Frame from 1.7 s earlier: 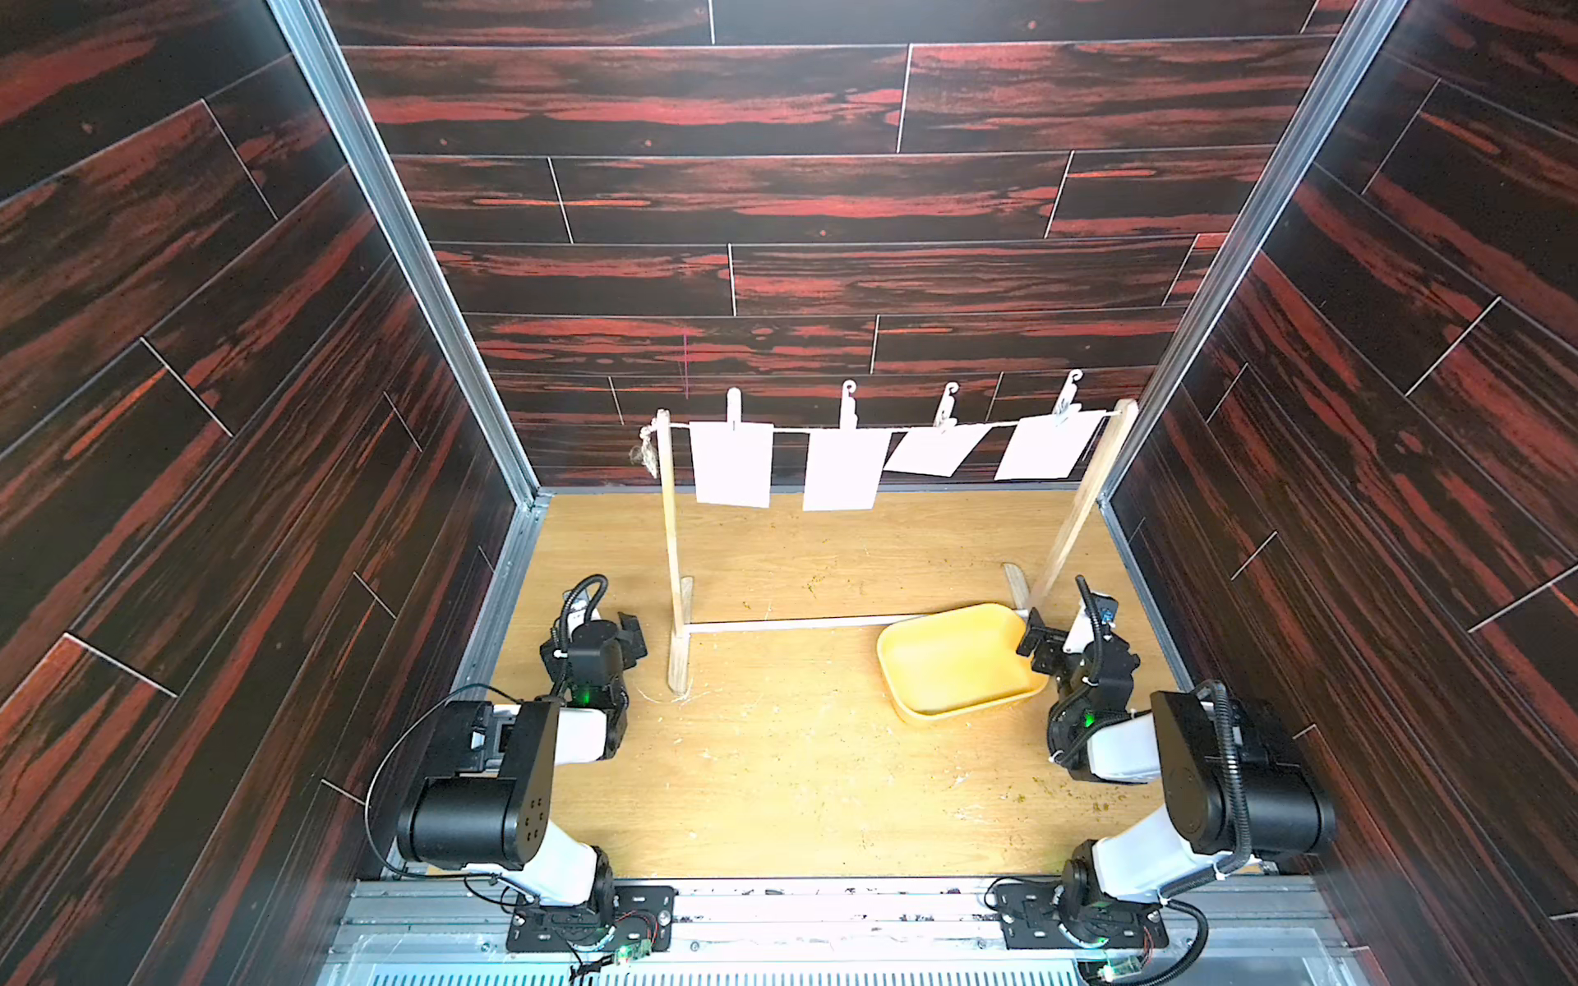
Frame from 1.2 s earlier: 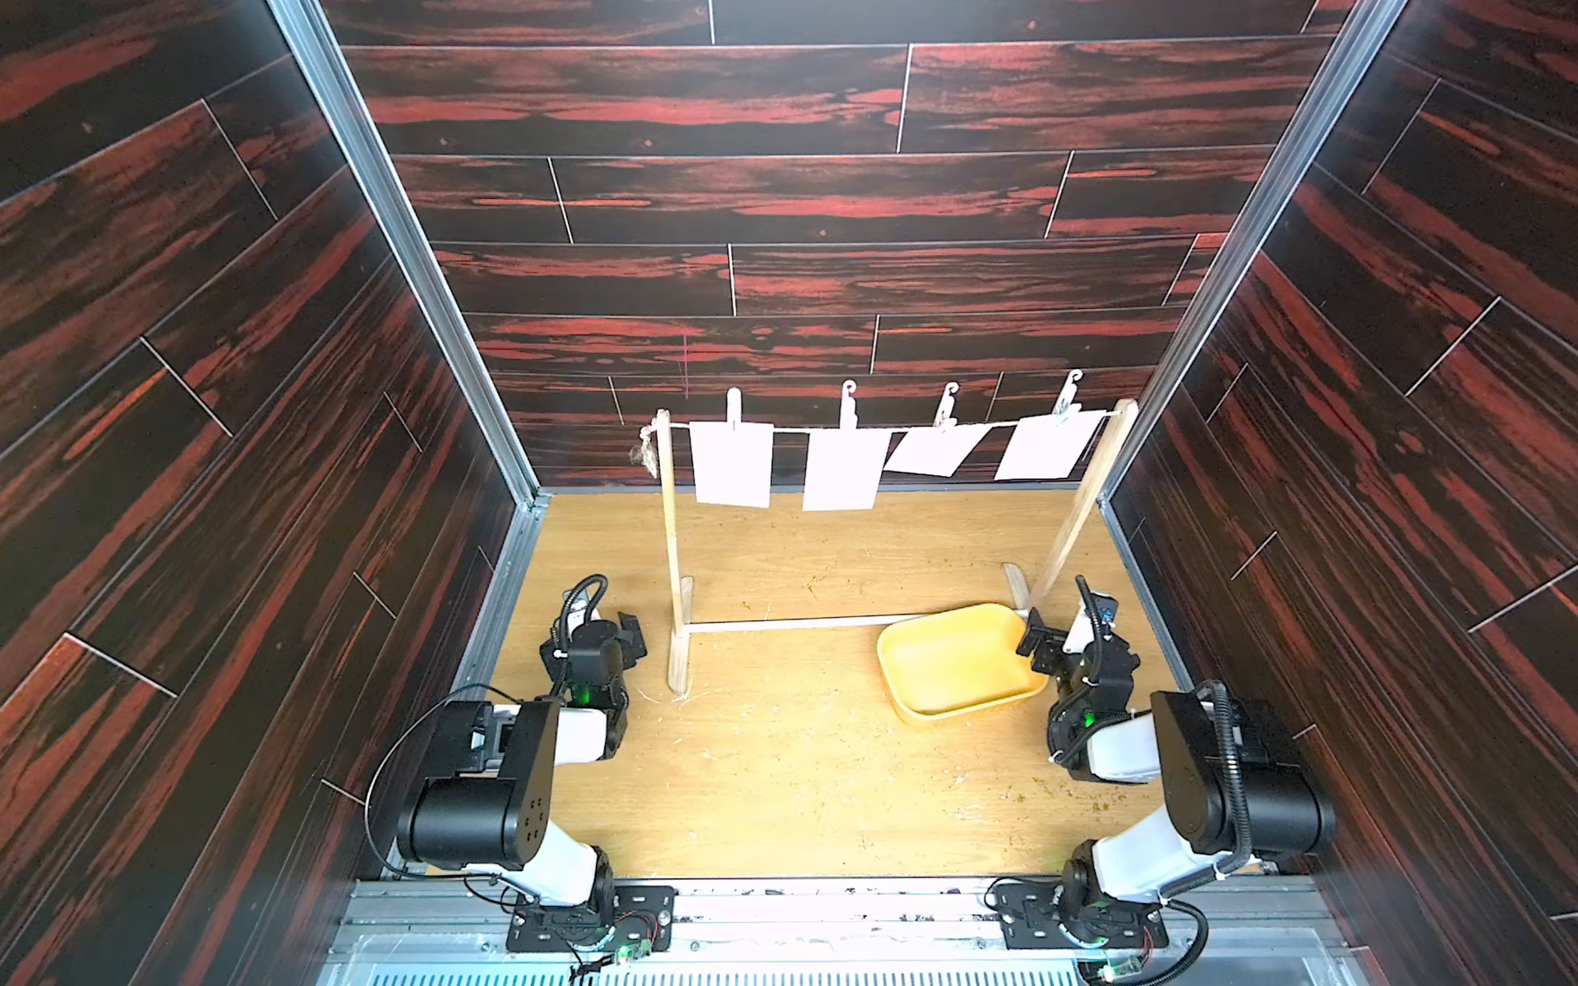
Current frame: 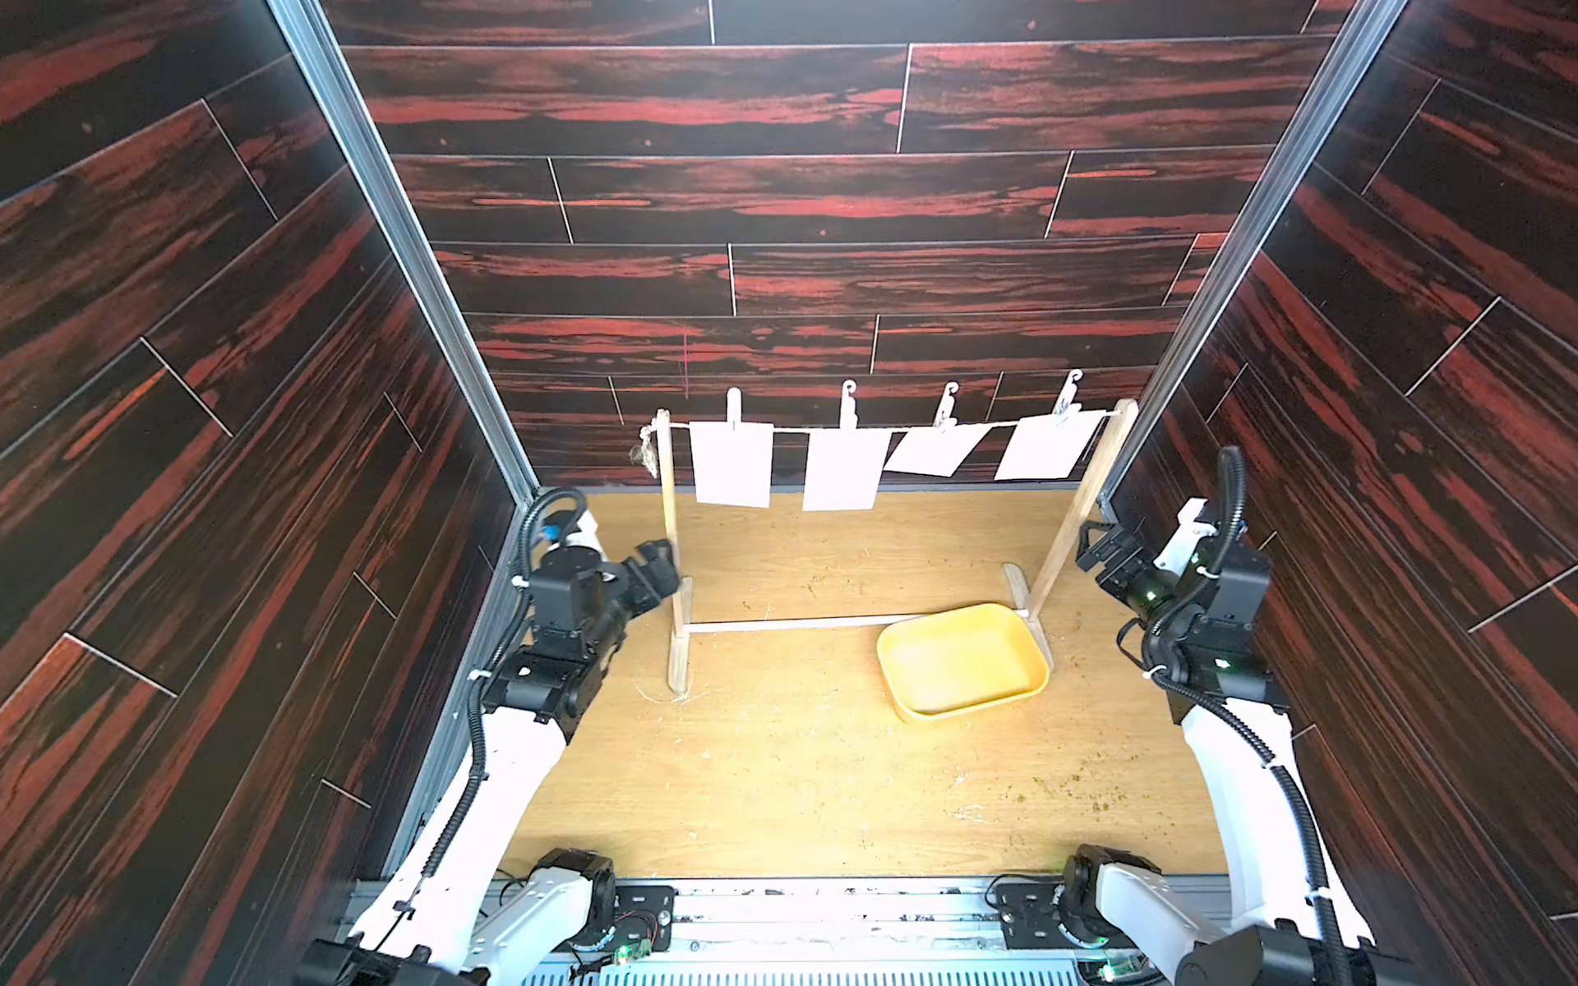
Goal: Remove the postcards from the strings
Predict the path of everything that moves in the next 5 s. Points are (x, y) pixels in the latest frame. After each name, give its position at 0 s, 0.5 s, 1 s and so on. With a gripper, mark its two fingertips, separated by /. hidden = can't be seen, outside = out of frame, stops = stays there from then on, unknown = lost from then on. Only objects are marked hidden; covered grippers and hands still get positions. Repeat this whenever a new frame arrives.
white postcard: (1048, 446) (1048, 446) (1048, 446) (1048, 443) (1046, 445) (1020, 454) (1004, 462) (1001, 463) (1001, 461) (1008, 471) (1011, 476)
white postcard: (934, 449) (934, 449) (934, 449) (936, 445) (935, 448) (909, 457) (889, 468) (885, 467) (881, 454) (888, 481) (890, 478)
white postcard: (846, 468) (846, 468) (846, 468) (847, 465) (846, 467) (818, 474) (797, 482) stops
white postcard: (732, 463) (732, 463) (732, 463) (734, 460) (733, 462) (703, 469) (679, 475) stops
white clothespin: (1068, 394) (1068, 394) (1068, 394) (1069, 391) (1066, 393) (1038, 404) (1017, 415) (1013, 415) (1015, 412) (1008, 407) (1011, 399)
white clothespin: (947, 407) (947, 407) (947, 407) (948, 403) (945, 406) (917, 417) (894, 425) stops
white clothespin: (848, 407) (848, 407) (848, 407) (850, 403) (847, 404) (818, 414) (795, 423) stops
wooden rack with string: (878, 545) (878, 545) (878, 545) (878, 543) (876, 544) (852, 547) (832, 549) stops
robot's left gripper: (620, 572)/(671, 546) (773, 566)/(833, 573) (869, 558)/(931, 579) (873, 562)/(935, 585) (871, 568)/(932, 591) (875, 562)/(936, 584) (892, 529)/(956, 548) (932, 499)/(995, 517) (949, 472)/(992, 488) (979, 500)/(998, 512) (993, 500)/(994, 501)
robot's right gripper: (1086, 524)/(1135, 560) (1122, 428)/(1176, 449) (1114, 368)/(1161, 385) (1099, 371)/(1137, 392) (1094, 389)/(1135, 413) (1066, 410)/(1101, 427) (1047, 427)/(1085, 440) (1078, 397)/(1127, 396) (1056, 419)/(1097, 414) (1049, 428)/(1089, 425) (1051, 408)/(1082, 396)

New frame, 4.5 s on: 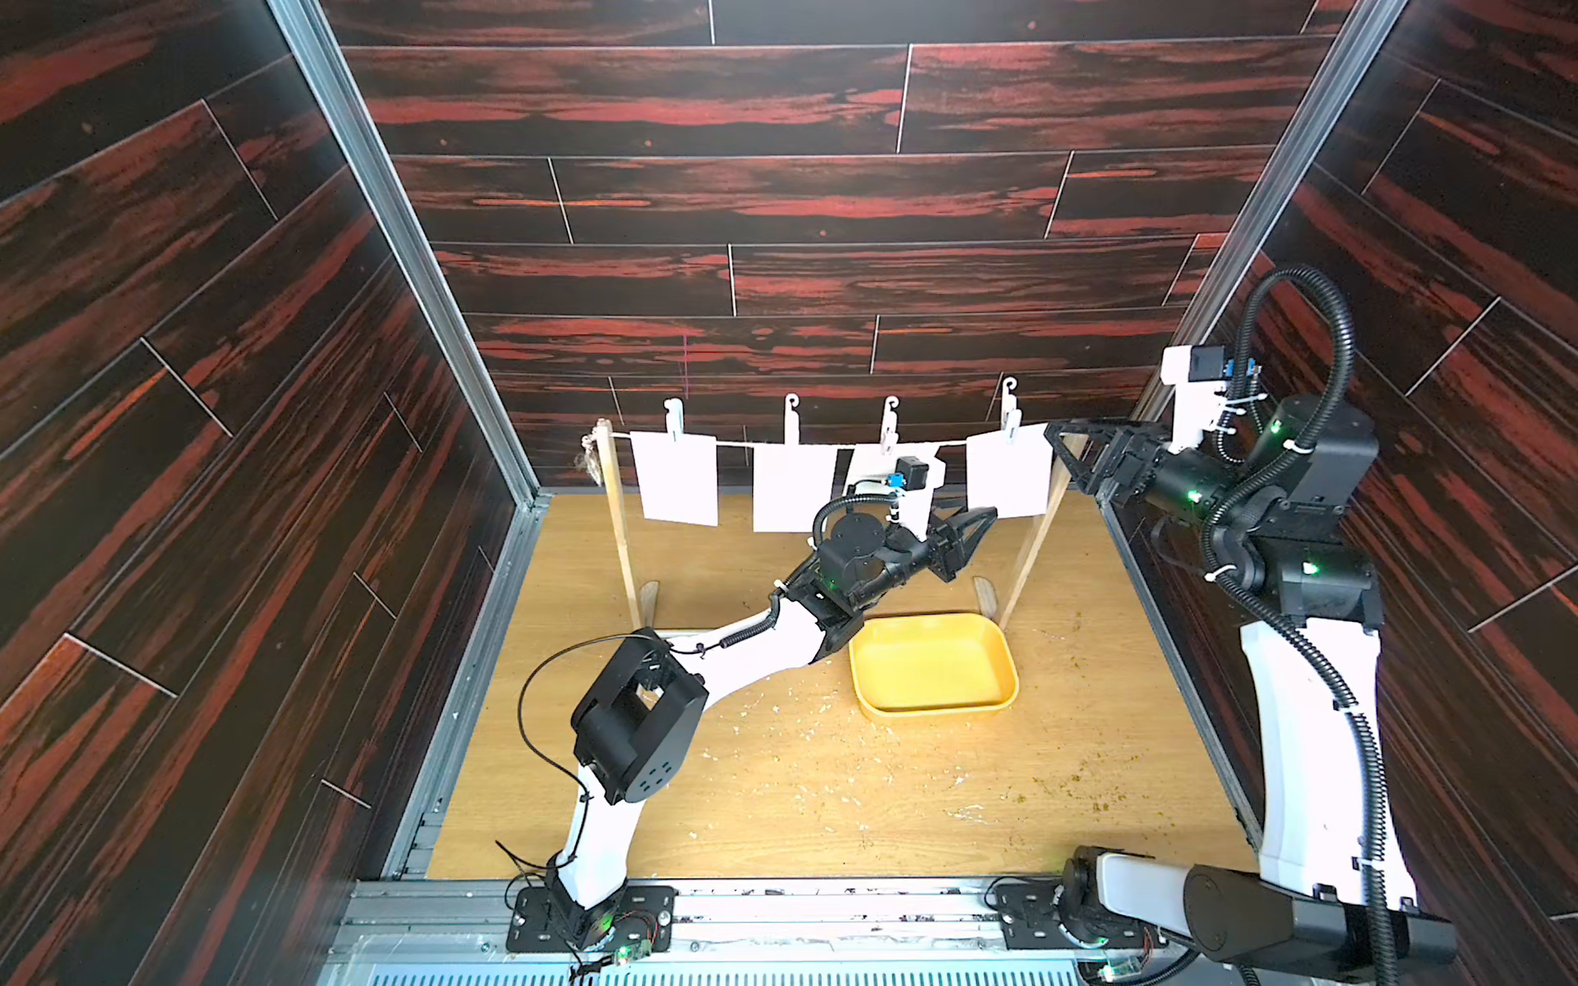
white postcard: (1008, 471) (1011, 476) (1002, 473) (994, 471) (986, 466) (974, 461) (964, 458) stops
white postcard: (888, 481) (890, 478) (886, 473) (883, 468) (873, 463) (860, 458) (853, 454) (851, 447) (851, 452) stops
white postcard: (794, 488) (794, 481) (789, 478) (784, 476) (777, 473) (767, 468) stops
white postcard: (676, 478) (678, 476) (673, 475) (668, 473) (658, 471) (648, 468) stops
white clothespin: (1008, 407) (1011, 399) (1007, 394) (1003, 389) (989, 382) (974, 377) stops
white clothespin: (890, 424) (890, 417) (883, 408) (875, 399) (868, 394) (853, 387) (846, 387) (849, 415) (849, 414) (848, 401) (848, 399)
white clothespin: (792, 422) (792, 417) (785, 414) (779, 412) (772, 407) (759, 402) stops
wooden rack with string: (828, 550) (828, 550) (825, 548) (821, 547) (814, 545) (804, 542) stops
robot's left gripper: (979, 500)/(998, 512) (993, 500)/(994, 501) (980, 498)/(981, 499) (973, 491)/(974, 492) (967, 488)/(968, 488) (953, 482)/(954, 482) (946, 479)/(948, 480) (939, 480)/(956, 487) (934, 500)/(945, 503) stops
robot's right gripper: (1049, 428)/(1089, 425) (1051, 408)/(1082, 396) (1014, 398)/(1034, 383) (994, 398)/(1010, 376) (983, 388)/(999, 365) (980, 394)/(1003, 367) (981, 385)/(1004, 359) (976, 388)/(998, 364) (974, 400)/(996, 375) (978, 385)/(1000, 359) (971, 365)/(988, 342)

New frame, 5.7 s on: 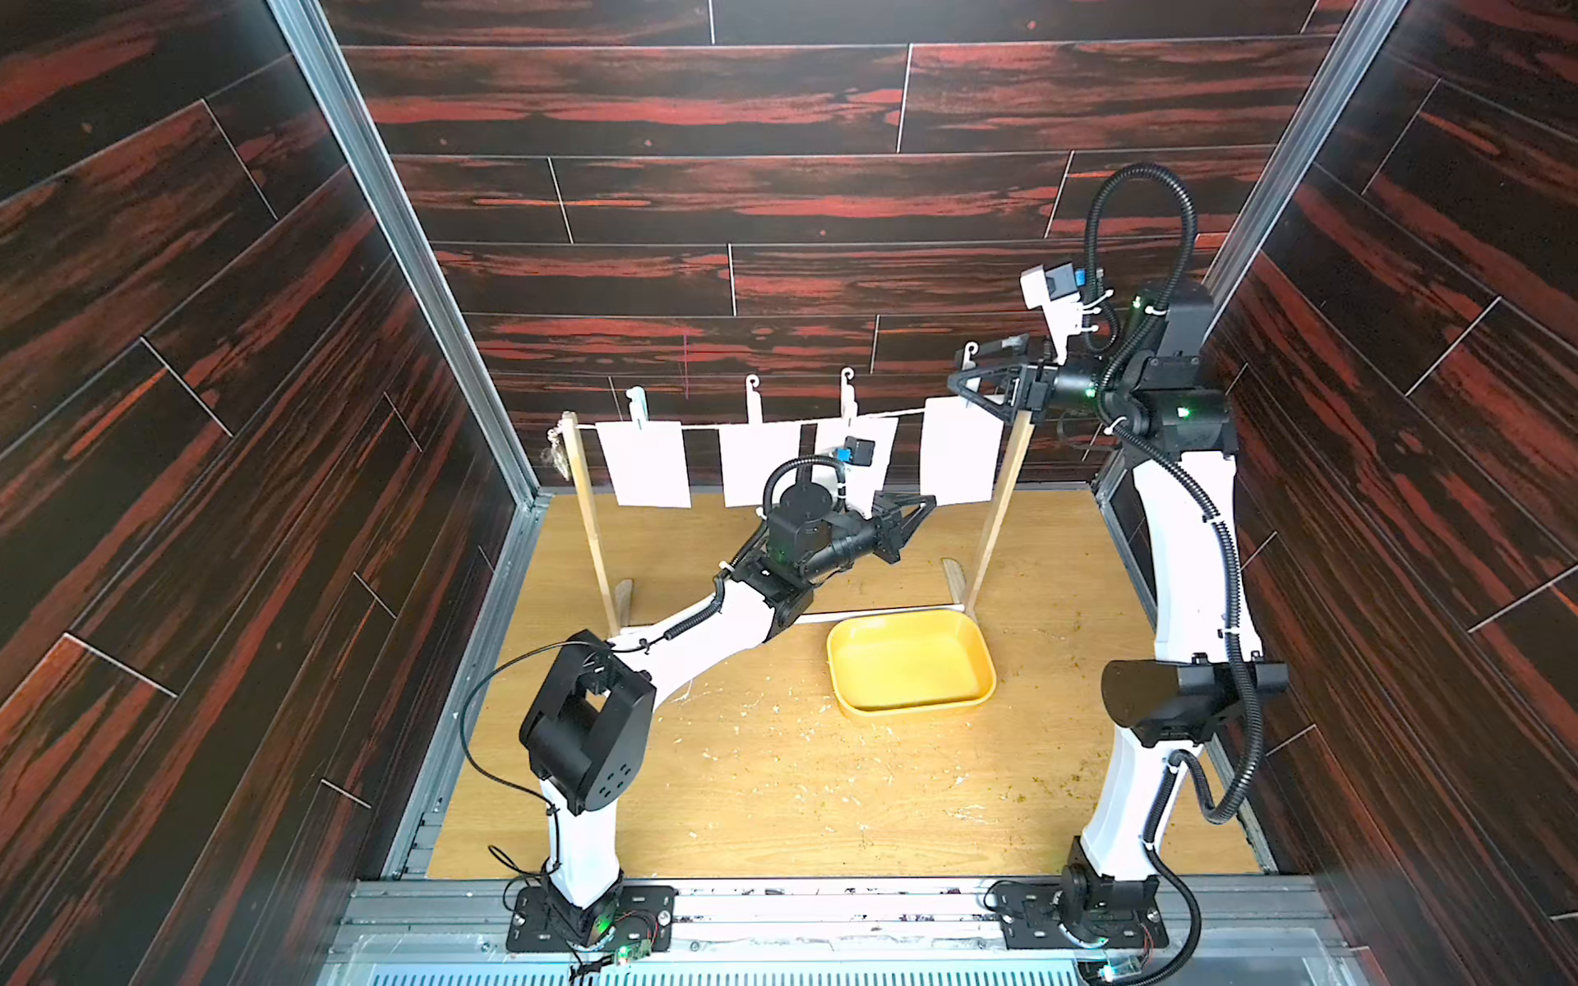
white postcard: (959, 451) (962, 451) (962, 451) (964, 453) (958, 477) (950, 506) (942, 535) (862, 585) (782, 636) (753, 686) (749, 703)
white clothespin: (967, 375) (969, 375) (969, 377) (971, 379) (979, 379) (989, 378) (999, 377) (971, 479) (944, 582) (924, 624) (910, 649)
robot's left gripper: (935, 500)/(936, 500) (937, 500)/(938, 501) (937, 500)/(937, 500) (937, 500)/(938, 500) (937, 501)/(938, 502) (930, 538)/(931, 538) (918, 583)/(919, 583) (864, 648)/(865, 648) (771, 686)/(772, 686) (749, 732)/(751, 732) (727, 749)/(753, 736)
robot's right gripper: (951, 379)/(959, 358) (951, 379)/(957, 363) (951, 379)/(955, 366) (952, 375)/(954, 368) (952, 367)/(955, 360) (967, 343)/(972, 336) (980, 361)/(986, 355) (966, 453)/(972, 447) (926, 569)/(932, 565) (903, 606)/(909, 603) (892, 631)/(899, 630)

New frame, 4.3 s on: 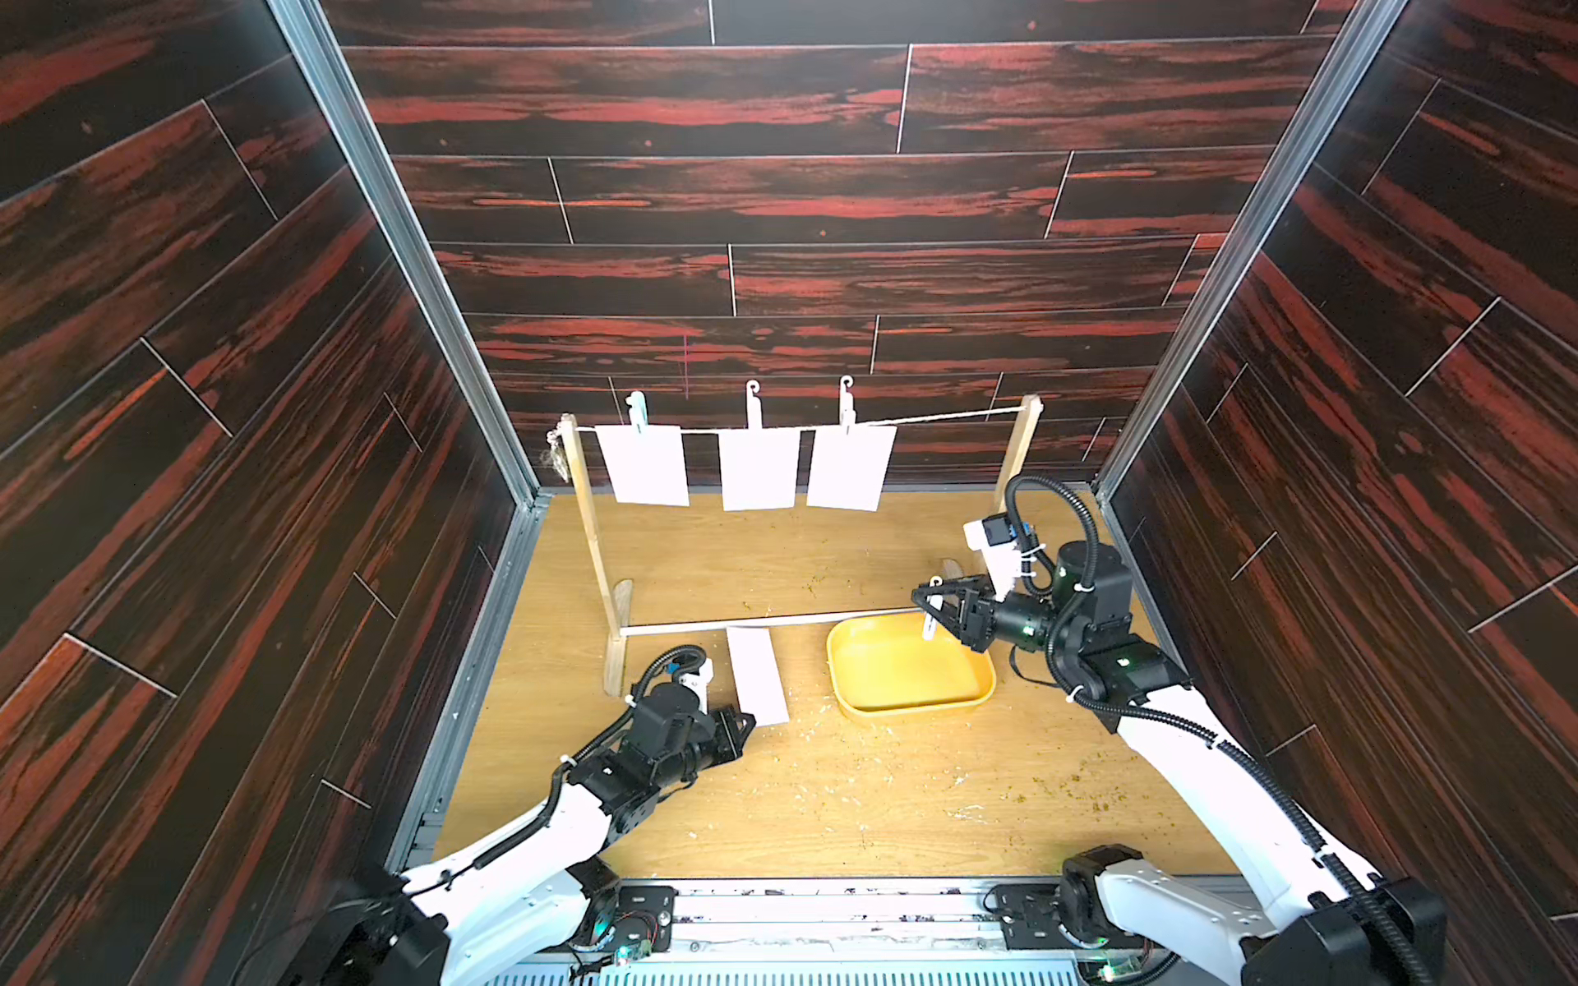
white clothespin: (932, 609) (912, 646) (906, 654) (879, 664) stops
robot's left gripper: (753, 721)/(754, 721) (732, 743)/(753, 732) (719, 738)/(749, 726) (746, 673)/(777, 664) (783, 596)/(817, 592) (815, 517)/(851, 517) (833, 490)/(861, 494) (851, 485)/(855, 487) stops
robot's right gripper: (912, 595)/(918, 591) (895, 630)/(901, 628) (890, 633)/(900, 633) (883, 644)/(910, 644) (891, 607)/(933, 596) (896, 598)/(929, 574) (900, 605)/(924, 571) (899, 607)/(923, 574) (891, 520)/(917, 483) (878, 407)/(894, 374) (843, 378)/(847, 352)

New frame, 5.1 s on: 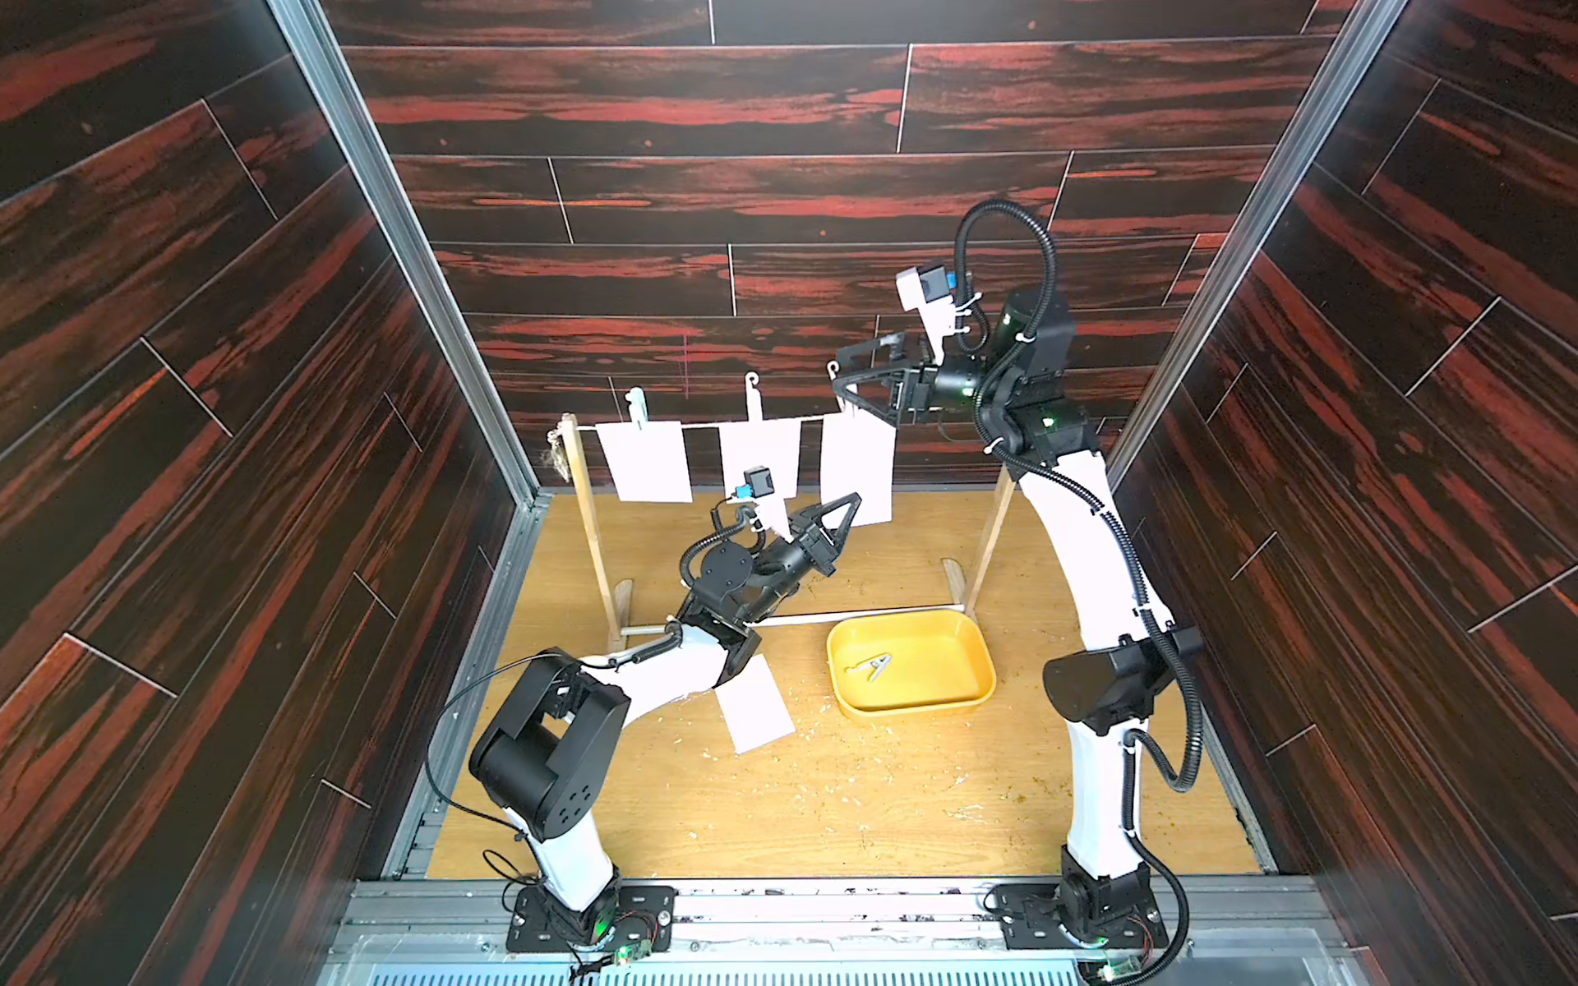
white postcard: (856, 468) (858, 471) (856, 473) (858, 473) (858, 473) (860, 476) (856, 498) (846, 533) (811, 584) (782, 656) (786, 705)
white clothespin: (843, 389) (848, 389) (852, 394) (853, 394) (865, 394) (865, 394) (868, 389) (893, 370) (927, 422) (933, 518) (932, 597)
robot's left gripper: (857, 496)/(858, 496) (858, 497)/(859, 497) (858, 499)/(860, 499) (860, 499)/(861, 500) (860, 500)/(860, 500) (860, 501)/(860, 501) (856, 526)/(856, 526) (846, 561)/(847, 561) (811, 611)/(812, 611) (776, 676)/(778, 676) (784, 727)/(786, 726)
robot's right gripper: (836, 383)/(840, 357) (830, 399)/(835, 376) (833, 409)/(833, 392) (835, 407)/(834, 394) (837, 400)/(838, 392) (839, 396)/(840, 390) (844, 387)/(847, 381) (869, 364)/(875, 357) (900, 417)/(907, 408) (909, 514)/(916, 505) (907, 591)/(913, 585)

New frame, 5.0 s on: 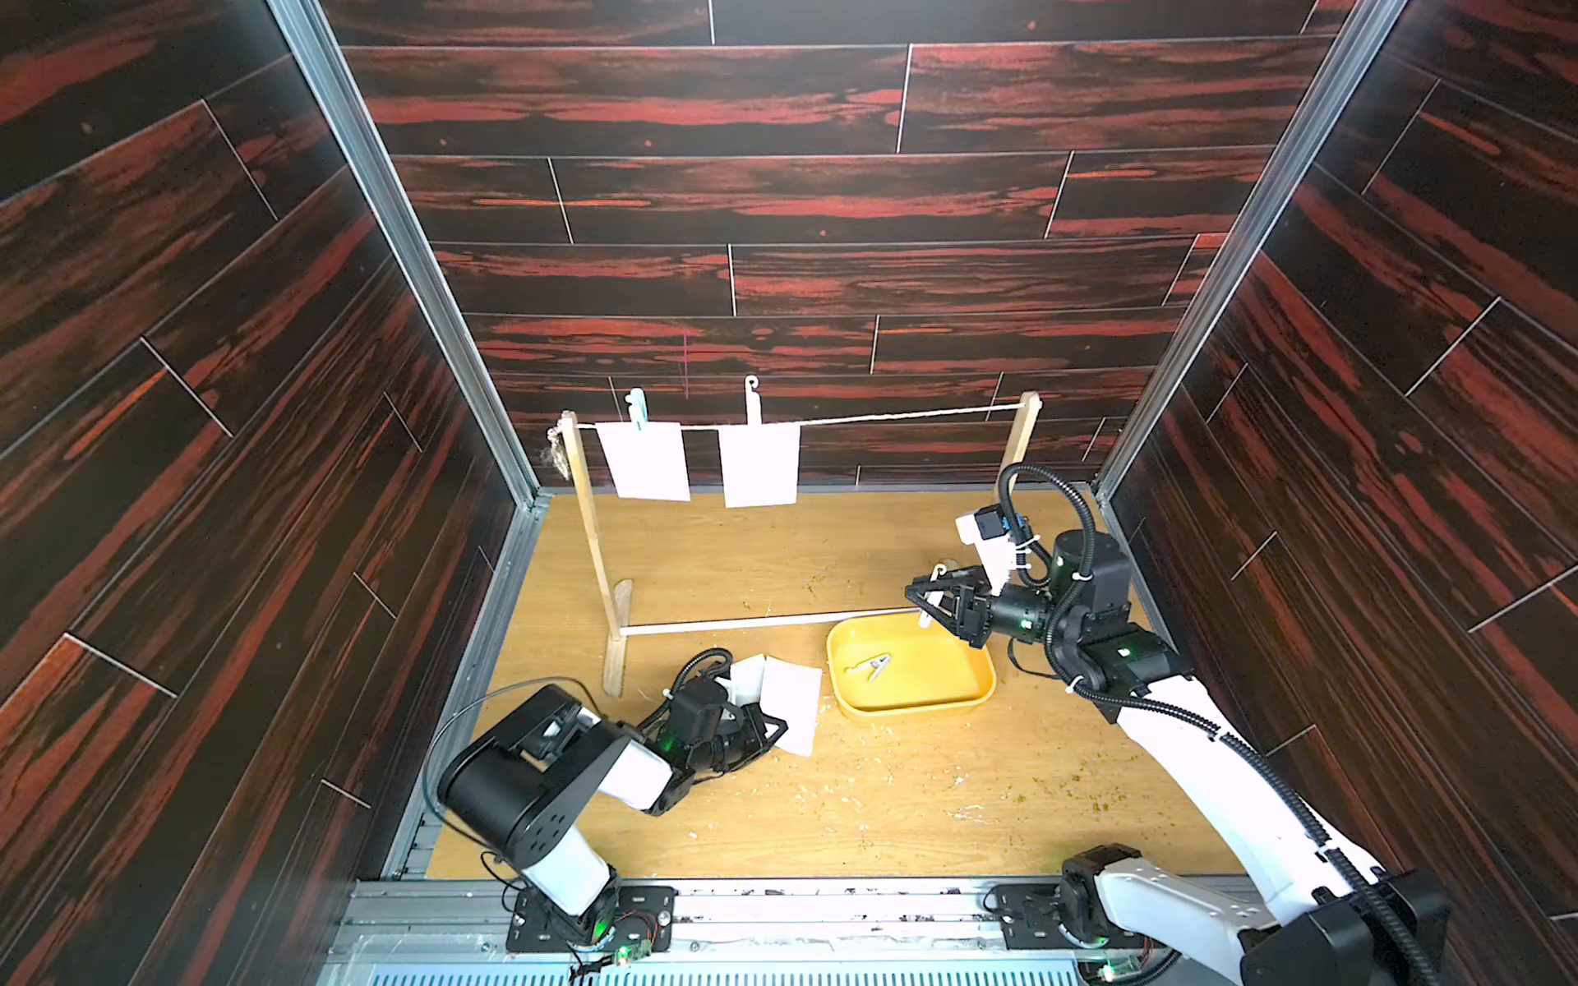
white postcard: (786, 705) (779, 703) (752, 722) stops
white clothespin: (932, 597) (925, 636) (915, 653) (910, 670) (888, 688) stops
robot's left gripper: (784, 727)/(786, 726) (749, 724)/(774, 712) (688, 745)/(727, 733) (680, 716)/(719, 706) (692, 654)/(739, 643) (730, 570)/(778, 558) (740, 504)/(778, 496) (760, 481)/(774, 481) (765, 487)/(766, 487) stops
robot's right gripper: (907, 591)/(913, 585) (901, 631)/(908, 628) (894, 644)/(905, 642) (892, 661)/(911, 658) (880, 653)/(925, 639) (875, 631)/(913, 599) (875, 642)/(905, 603) (871, 640)/(901, 601) (849, 577)/(877, 535) (793, 453)/(817, 414) (756, 410)/(771, 379)

